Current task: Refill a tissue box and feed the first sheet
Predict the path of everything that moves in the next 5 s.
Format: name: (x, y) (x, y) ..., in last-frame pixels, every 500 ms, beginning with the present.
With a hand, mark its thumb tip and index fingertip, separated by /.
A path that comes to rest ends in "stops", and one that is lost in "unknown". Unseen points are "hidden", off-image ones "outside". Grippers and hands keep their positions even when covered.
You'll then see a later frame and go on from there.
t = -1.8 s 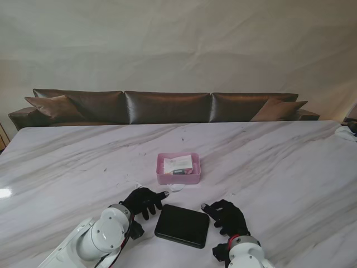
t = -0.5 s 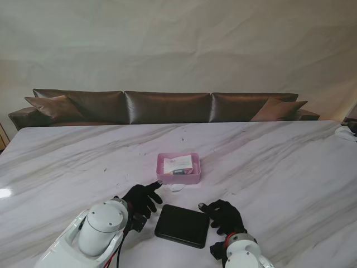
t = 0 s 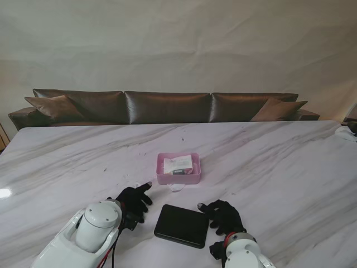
black rectangular lid: (182, 226) (181, 227) (179, 225) (176, 223) (177, 216) (178, 213) (178, 213) (179, 209) (179, 204) (178, 200) (178, 200)
left robot hand: (151, 183)/(151, 204) (156, 185)/(155, 204) (158, 185)/(157, 204) (161, 185)/(160, 204) (159, 182)/(157, 201) (157, 181)/(155, 198) (155, 184)/(154, 201) (156, 183)/(156, 201) (158, 180)/(158, 198) stops
right robot hand: (199, 205)/(204, 212) (203, 208)/(208, 216) (198, 206)/(204, 214) (194, 204)/(200, 213) (193, 189)/(201, 205) (197, 189)/(206, 207) (199, 194)/(207, 208) (198, 191)/(204, 204) (197, 185)/(202, 199) (196, 179)/(201, 193) (196, 179)/(202, 192)

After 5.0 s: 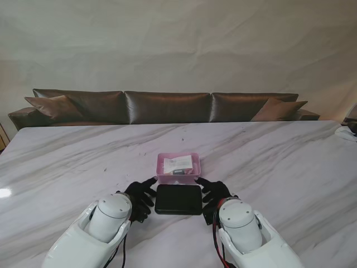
right robot hand: (196, 179)/(202, 192) (196, 178)/(202, 191) (197, 176)/(203, 190) (197, 175)/(203, 190) (195, 177)/(201, 192) (194, 178)/(201, 192) (194, 179)/(201, 194) (193, 180)/(201, 195) (191, 181)/(200, 196) (190, 181)/(199, 196) (189, 181)/(197, 195)

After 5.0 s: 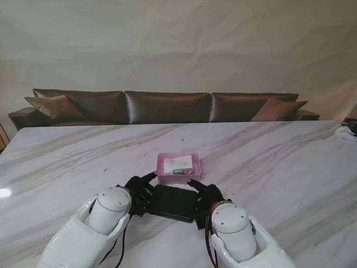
black rectangular lid: (173, 204) (171, 204) (170, 202) (170, 199) (171, 195) (172, 190) (174, 184) (175, 177) (175, 171) (176, 166) (177, 165)
left robot hand: (156, 173)/(155, 190) (156, 174)/(154, 191) (155, 170)/(152, 188) (155, 167)/(152, 185) (157, 163)/(153, 181) (159, 158)/(154, 176) (161, 152)/(155, 170) (163, 147)/(156, 165) (164, 142)/(157, 160) (166, 138)/(158, 156) (167, 138)/(159, 155)
right robot hand: (189, 181)/(197, 195) (187, 180)/(196, 195) (186, 180)/(195, 195) (186, 178)/(195, 193) (186, 175)/(196, 190) (187, 170)/(197, 185) (189, 163)/(199, 178) (189, 155)/(199, 171) (189, 148)/(198, 164) (190, 144)/(199, 160) (191, 142)/(199, 157)

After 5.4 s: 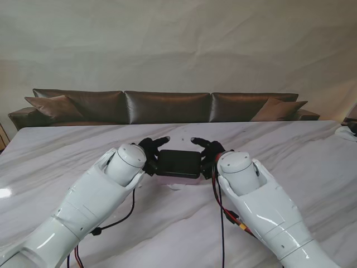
left robot hand: (168, 138)/(160, 155) (168, 137)/(160, 154) (169, 137)/(160, 154) (169, 137)/(160, 154) (169, 138)/(160, 154) (168, 139)/(159, 155) (168, 139)/(159, 155) (166, 141)/(157, 156) (163, 142)/(154, 158) (160, 144)/(151, 160) (158, 148)/(150, 165)

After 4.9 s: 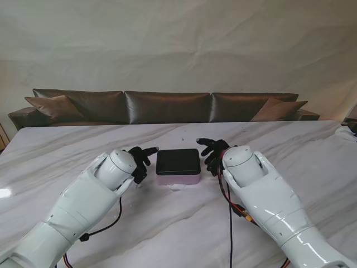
left robot hand: (157, 149)/(149, 165) (160, 148)/(155, 165) (161, 146)/(156, 163) (162, 145)/(157, 163) (163, 147)/(159, 164) (162, 150)/(159, 167) (162, 149)/(159, 164) (163, 152)/(157, 164) (163, 155)/(157, 166) (164, 158)/(156, 168) (164, 160)/(155, 168)
right robot hand: (197, 140)/(202, 155) (201, 146)/(206, 158) (199, 146)/(204, 158) (197, 149)/(201, 159) (196, 153)/(200, 160) (195, 154)/(200, 161) (194, 155)/(200, 161) (194, 158)/(200, 162) stops

